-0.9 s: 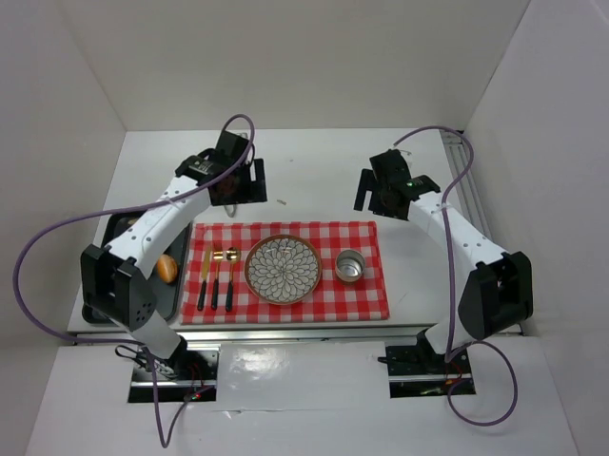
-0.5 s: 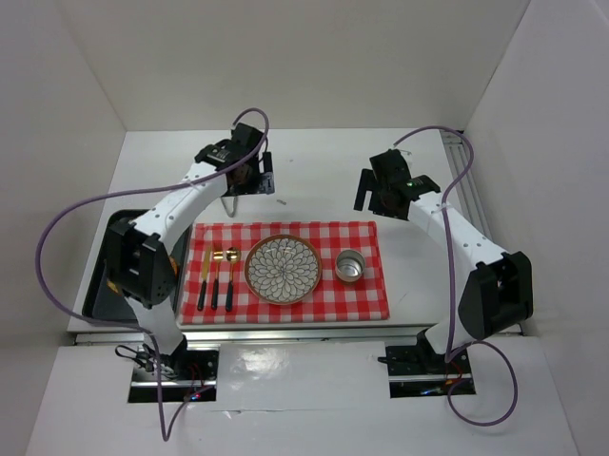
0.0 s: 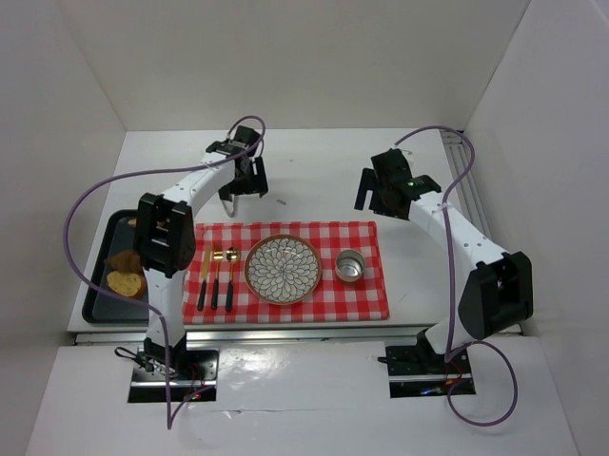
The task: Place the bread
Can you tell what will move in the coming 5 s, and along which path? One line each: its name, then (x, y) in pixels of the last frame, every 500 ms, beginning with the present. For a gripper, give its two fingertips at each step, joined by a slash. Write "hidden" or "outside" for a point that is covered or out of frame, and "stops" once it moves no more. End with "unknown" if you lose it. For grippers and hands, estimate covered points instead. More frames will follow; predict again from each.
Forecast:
metal tongs: (229, 183) (229, 183) (225, 180) (210, 155) (185, 187) (162, 215) (141, 212) (129, 209) (142, 222) (143, 222) (139, 226)
robot's left gripper: (233, 200)/(259, 196) (219, 207)/(245, 201) (214, 185)/(235, 178) (214, 167)/(221, 164) (181, 188)/(194, 182) (159, 224)/(180, 213) (147, 240)/(166, 226) (139, 233)/(153, 220) (144, 238)/(156, 223) (146, 236)/(158, 222) (146, 248)/(158, 232)
robot's right gripper: (362, 206)/(394, 213) (355, 204)/(387, 209) (352, 200)/(383, 205) (353, 199)/(384, 204) (356, 201)/(387, 206) (354, 204)/(385, 209) (353, 208)/(384, 213) stops

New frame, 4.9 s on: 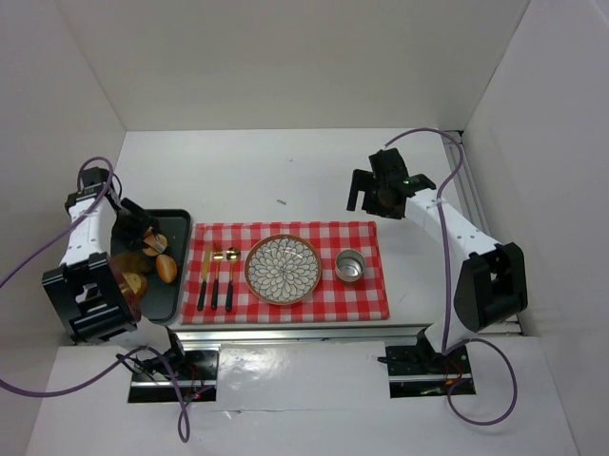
metal tongs: (139, 226) (140, 229) (150, 219) (191, 224) (241, 262) (260, 284) (239, 238) (222, 185) (235, 180) stops
oval bread slice: (141, 228) (140, 230) (149, 198) (205, 188) (273, 231) (292, 263) (289, 267) stops
robot's left gripper: (146, 246)/(158, 231) (150, 243)/(155, 236) (137, 216)/(143, 209) (189, 220)/(197, 217) (252, 277)/(259, 279) (254, 288)/(268, 292) (246, 247)/(265, 251) (209, 185)/(226, 180) (221, 183)/(246, 174) (217, 167)/(245, 158) (218, 212)/(246, 207)

